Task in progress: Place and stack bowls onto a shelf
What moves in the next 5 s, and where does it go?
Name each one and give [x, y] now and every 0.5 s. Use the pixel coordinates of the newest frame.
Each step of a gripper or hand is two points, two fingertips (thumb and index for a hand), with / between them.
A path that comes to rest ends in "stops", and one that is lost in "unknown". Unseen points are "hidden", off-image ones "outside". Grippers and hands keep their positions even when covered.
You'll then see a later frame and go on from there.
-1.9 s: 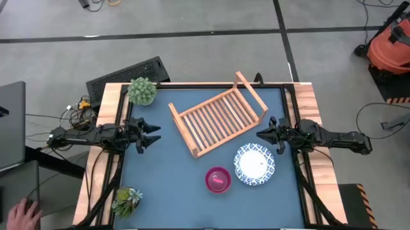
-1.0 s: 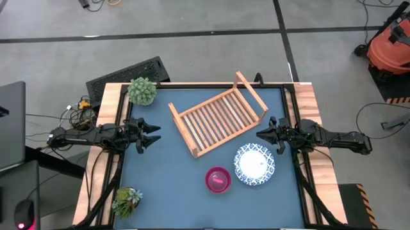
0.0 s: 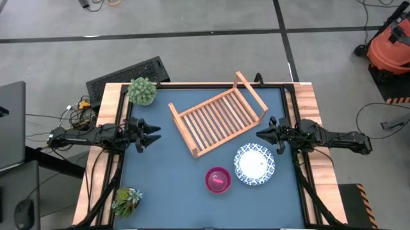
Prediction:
robot's left gripper: [160, 129]/[160, 136] [159, 127]/[159, 132] [154, 116]/[154, 117] [145, 106]/[140, 106] [146, 104]/[142, 105] [156, 102]/[155, 105] [156, 102]/[153, 105] [159, 109]/[158, 114] [161, 113]/[161, 117] stops
robot's right gripper: [256, 136]/[256, 134] [256, 131]/[256, 129] [257, 128]/[257, 127] [258, 128]/[257, 129] [262, 129]/[261, 129] [268, 127]/[267, 126] [250, 133]/[250, 131] [226, 158]/[227, 151] [221, 172]/[222, 165] stops

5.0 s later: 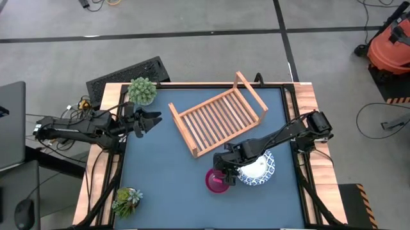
magenta plastic bowl: [218, 180] [222, 181] [219, 177] [220, 177] [221, 177] [221, 176] [222, 176] [224, 177] [225, 166] [221, 116] [234, 111]
robot's right gripper: [221, 171]/[222, 167] [222, 168]/[222, 168] [219, 164]/[219, 164] [220, 166]/[220, 166] [220, 165]/[220, 165] [219, 164]/[219, 164] [221, 163]/[221, 163] [221, 164]/[221, 164] [223, 162]/[223, 162] [225, 98]/[226, 98] [233, 101]/[233, 101]

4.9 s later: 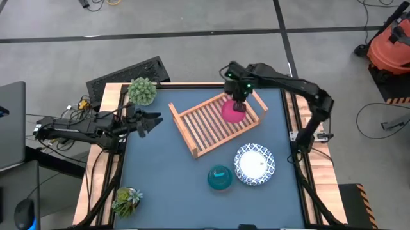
magenta plastic bowl: [233, 111] [236, 108] [236, 107] [234, 107] [230, 105] stops
hand on the right: outside [252, 228]/[249, 220] [252, 227]/[248, 218] [251, 226]/[245, 215] [252, 225]/[245, 212] outside outside outside outside outside outside
robot's left gripper: [161, 114]/[162, 118] [159, 113]/[162, 116] [158, 111]/[161, 114] [158, 111]/[161, 114] [158, 111]/[161, 114] [158, 111]/[161, 115] [161, 117]/[163, 122] [162, 122]/[164, 127] stops
robot's right gripper: [232, 101]/[232, 101] [231, 101]/[231, 101] [229, 99]/[229, 99] [228, 98]/[227, 98] [229, 97]/[227, 92] [220, 106]/[219, 100] [218, 156]/[216, 149] [217, 167]/[216, 160] [216, 167]/[215, 160] [218, 171]/[217, 164] [217, 170]/[216, 163]

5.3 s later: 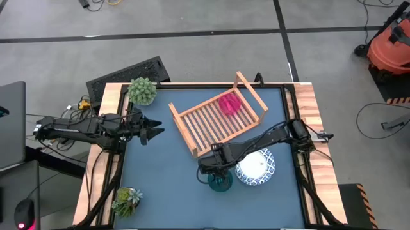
teal plastic bowl: [220, 180] [220, 180] [220, 176] [223, 165] [228, 116] [232, 99] stops
hand on the right: outside outside outside outside outside [266, 228]/[262, 221] [261, 225]/[257, 214] [261, 225]/[256, 212] [260, 224]/[253, 208] [259, 224]/[252, 209] [258, 226]/[252, 213]
robot's left gripper: [161, 123]/[164, 129] [161, 124]/[163, 129] [161, 124]/[163, 129] [161, 124]/[163, 129] [160, 122]/[163, 126] [157, 115]/[161, 118] stops
robot's right gripper: [217, 169]/[217, 164] [217, 167]/[217, 167] [218, 162]/[218, 162] [222, 157]/[222, 157] [230, 98]/[230, 98] [232, 89]/[232, 89] [230, 90]/[230, 90] [230, 91]/[230, 90] [229, 92]/[230, 87] [227, 83]/[227, 83] [229, 90]/[229, 90]

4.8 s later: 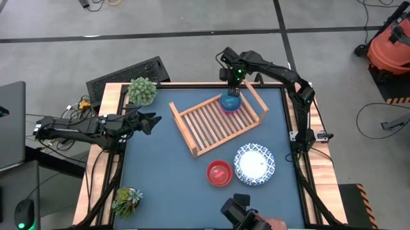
robot's left gripper: [156, 114]/[161, 117] [156, 114]/[161, 117] [156, 114]/[161, 117] [156, 114]/[161, 117] [157, 116]/[162, 120] [159, 121]/[163, 126] stops
robot's right gripper: [228, 87]/[228, 87] [229, 90]/[229, 90] [225, 90]/[225, 90] [227, 91]/[227, 90] [220, 133]/[220, 132] [218, 162]/[217, 155] [217, 164]/[218, 158] [218, 165]/[218, 159] [218, 163]/[218, 158] [219, 160]/[219, 158] [220, 159]/[220, 159]

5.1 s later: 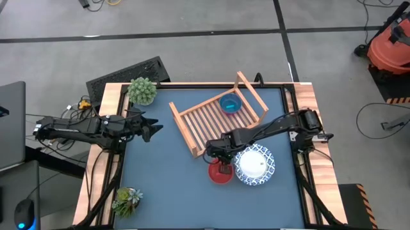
red plastic bowl: [220, 171] [218, 173] [220, 162] [222, 129] [230, 95] [231, 99] [231, 101] stops
robot's right gripper: [221, 159]/[221, 159] [217, 161]/[217, 161] [218, 155]/[218, 155] [224, 110]/[224, 110] [233, 86]/[233, 86] [233, 90]/[233, 90] [232, 92]/[233, 89] [222, 113]/[223, 110] [215, 142]/[215, 138] [219, 151]/[219, 147] [217, 150]/[217, 146]

